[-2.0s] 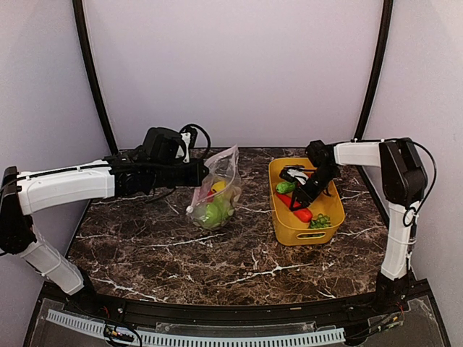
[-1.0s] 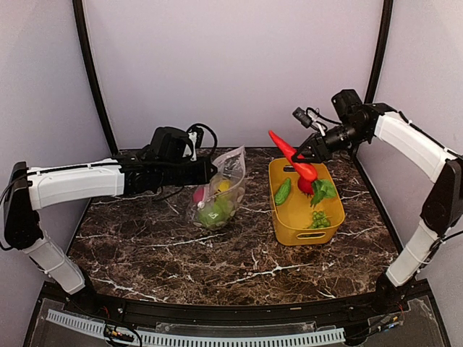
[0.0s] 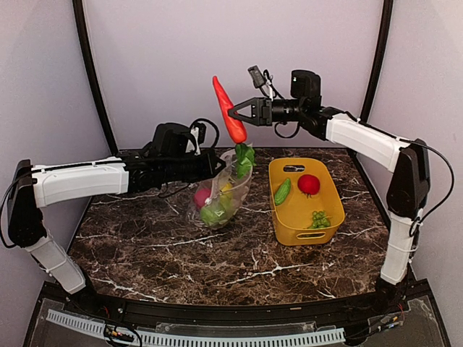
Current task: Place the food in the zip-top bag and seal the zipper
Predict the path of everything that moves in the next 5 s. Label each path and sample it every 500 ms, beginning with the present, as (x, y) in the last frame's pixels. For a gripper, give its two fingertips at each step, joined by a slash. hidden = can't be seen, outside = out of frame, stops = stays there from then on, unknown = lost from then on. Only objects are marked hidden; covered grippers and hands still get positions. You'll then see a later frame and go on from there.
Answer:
clear zip-top bag: (221, 191) (220, 188) (218, 184) (216, 185) (218, 187) (218, 186) (223, 181) (230, 171) (220, 180) (214, 184) (213, 185)
orange toy carrot with green leaves: (234, 126) (223, 139) (218, 175) (221, 190) (227, 193) (227, 192) (229, 185) (232, 174) (225, 182) (223, 187) (223, 188)
robot's left gripper: (224, 164)/(224, 164) (223, 163)/(223, 163) (212, 148)/(212, 148) (212, 151)/(212, 151) (215, 153)/(215, 153) (217, 156)/(217, 156) (214, 154)/(214, 154) (214, 142)/(214, 142) (209, 129)/(209, 129) (213, 159)/(213, 159) (211, 158)/(211, 158)
robot's right gripper: (229, 114)/(229, 113) (219, 119)/(218, 118) (225, 155)/(224, 152) (232, 148)/(238, 142) (240, 161)/(245, 160) (240, 154)/(247, 152) (240, 143)/(241, 143) (237, 125)/(237, 125) (239, 132)/(241, 131) (280, 144)/(287, 142) (298, 189)/(307, 178)

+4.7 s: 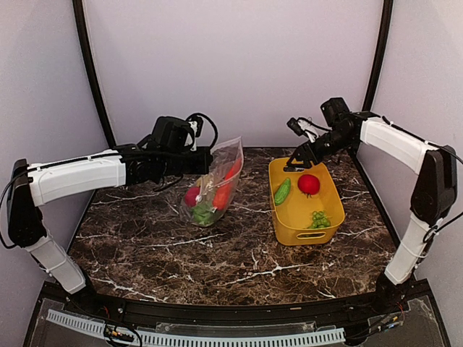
red toy tomato: (309, 184) (307, 182) hidden hidden hidden (304, 176) (301, 176) (300, 176) (299, 166) (277, 139) (239, 139)
bunch of green grapes: (319, 220) (320, 218) (321, 210) stops
robot's right gripper: (288, 164)/(296, 159) (303, 193)/(312, 179) (301, 191)/(310, 174) (303, 190)/(309, 171) (305, 181)/(309, 171) (300, 170)/(310, 156) (298, 186)/(309, 170) (295, 184)/(306, 170) (302, 173)/(312, 162) (276, 148)/(281, 136) (240, 148)/(241, 141)

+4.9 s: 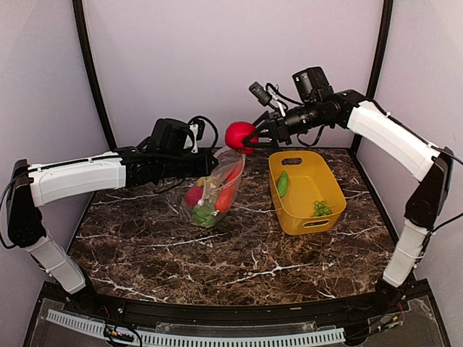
clear zip-top bag: (213, 189) (213, 187) (212, 187) (215, 185) (218, 179) (219, 183) stops
red toy tomato: (241, 137) (234, 147) (225, 170) (218, 198) (218, 201) (218, 207) stops
green toy cucumber: (283, 184) (283, 184) (283, 184) (283, 184) (283, 184) (283, 184) (283, 184) (283, 184) (283, 184) (284, 181) (291, 157)
robot's left gripper: (217, 163)/(217, 163) (218, 149)/(218, 149) (218, 147)/(218, 146) (215, 147)/(215, 147) (208, 140)/(208, 140) (213, 148)/(213, 148) (211, 149)/(211, 149) (210, 149)/(210, 149) (209, 151)/(209, 151) (206, 153)/(206, 153) (206, 153)/(206, 153)
robot's right gripper: (244, 143)/(245, 135) (237, 153)/(239, 146) (225, 177)/(231, 169) (227, 159)/(234, 148) (287, 139)/(299, 137) (285, 171)/(296, 176) (282, 170)/(293, 175) (278, 173)/(288, 178) (277, 175)/(288, 179) (277, 187)/(286, 190) (289, 177)/(297, 179)

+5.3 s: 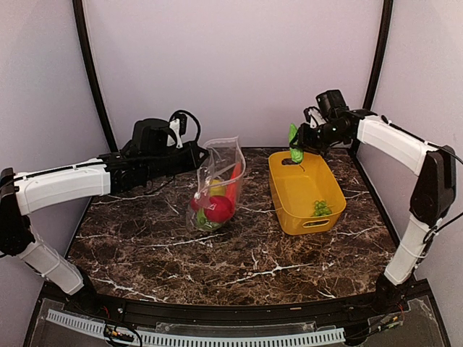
clear zip-top bag: (217, 184) (219, 185) (220, 184) (219, 185) (215, 185) (214, 182) (215, 179) (213, 177) (206, 179) stops
orange toy carrot with green leaves: (230, 190) (231, 191) (231, 191) (231, 191) (226, 189) (225, 187) (225, 186) (224, 186) (216, 191) stops
red toy tomato: (218, 208) (219, 208) (219, 208) (219, 208) (216, 207) (214, 205) (212, 204) (208, 203) (195, 203) (198, 205) (198, 205)
green toy cucumber: (295, 143) (262, 122) (235, 113) (226, 126) (222, 167) (218, 179) (215, 182) (211, 184) (204, 183) stops
robot's left gripper: (207, 153)/(207, 153) (212, 152)/(213, 152) (213, 151)/(213, 151) (213, 151)/(213, 151) (210, 143)/(210, 143) (209, 145)/(209, 144) (206, 144)/(206, 144) (200, 138)/(200, 138) (200, 139)/(200, 139) (201, 142)/(201, 142) (203, 143)/(203, 143)
robot's right gripper: (291, 145)/(299, 148) (260, 125)/(265, 125) (229, 121)/(231, 121) (224, 133)/(227, 133) (220, 147)/(227, 144) (235, 149)/(246, 146) (237, 140)/(237, 140) (238, 135)/(247, 133) (295, 159)/(299, 150) (311, 202)/(310, 190) (317, 225)/(314, 214)

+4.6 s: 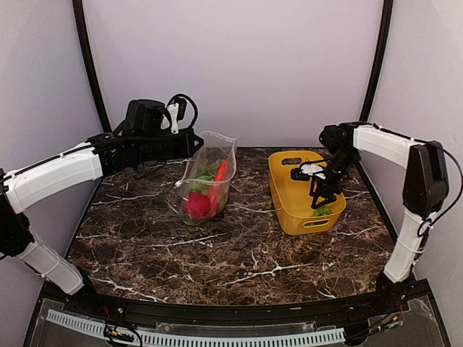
clear zip-top bag: (208, 179) (208, 180) (209, 180) (209, 180) (211, 181) (212, 181) (212, 181) (212, 183) (212, 183) (213, 186) (215, 189)
orange toy carrot with green leaves: (216, 189) (216, 190) (217, 190) (217, 190) (218, 191) (219, 191) (219, 191) (220, 192) (221, 192) (221, 194) (222, 196)
bunch of green grapes: (322, 213) (319, 206) (316, 199) (301, 159) (279, 128) (251, 126) (229, 143) (224, 187) (224, 194) (226, 196) (228, 199)
robot's left gripper: (202, 142)/(202, 142) (203, 143)/(203, 143) (204, 144)/(204, 144) (205, 144)/(205, 144) (207, 144)/(207, 144) (208, 145)/(208, 145) (209, 144)/(209, 144) (208, 145)/(208, 145) (208, 146)/(209, 146) (213, 151)/(213, 151) (214, 154)/(214, 154)
robot's right gripper: (313, 207)/(312, 195) (316, 223)/(314, 216) (312, 197)/(312, 195) (301, 154)/(301, 153) (280, 116)/(279, 115) (252, 104)/(252, 103) (232, 133)/(232, 133) (235, 139)/(233, 133) (241, 139)/(243, 131) (231, 151)/(236, 142) (226, 159)/(230, 149)

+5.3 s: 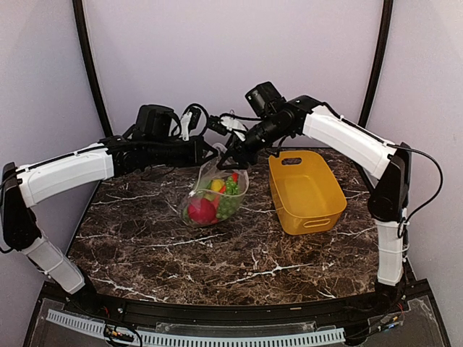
clear zip-top bag: (216, 190) (224, 188) (235, 187) (235, 187) (236, 186) (237, 185) (238, 185) (235, 184) (232, 189) (230, 194) (231, 194)
orange toy carrot with green leaves: (223, 197) (228, 195) (235, 194) (235, 194) (236, 194) (237, 193) (237, 192) (233, 194) (229, 204) stops
red toy tomato: (202, 210) (210, 211) (222, 211) (221, 211) (221, 211) (222, 210) (223, 210) (217, 206) (210, 204) stops
green toy cucumber: (210, 188) (217, 187) (226, 186) (227, 186) (227, 186) (228, 185) (228, 185) (225, 185) (219, 191) stops
bunch of green grapes: (229, 200) (236, 198) (245, 196) (245, 196) (245, 196) (246, 195) (247, 195) (244, 196) (242, 203) stops
robot's left gripper: (217, 153)/(217, 153) (209, 154)/(221, 155) (179, 189)/(190, 204) (203, 197)/(213, 212) (210, 190)/(216, 198) (209, 188)/(215, 196) (213, 193)/(218, 199) (209, 186)/(210, 187) (205, 176)/(205, 177) (208, 176)/(208, 177) (209, 177)/(209, 178)
robot's right gripper: (220, 167)/(223, 157) (228, 156)/(228, 156) (236, 150)/(236, 149) (237, 150)/(237, 150) (238, 149)/(238, 149) (241, 147)/(241, 147) (242, 146)/(242, 146) (245, 150)/(246, 147) (251, 144)/(247, 131) (219, 172)/(216, 161) (214, 172)/(212, 161)

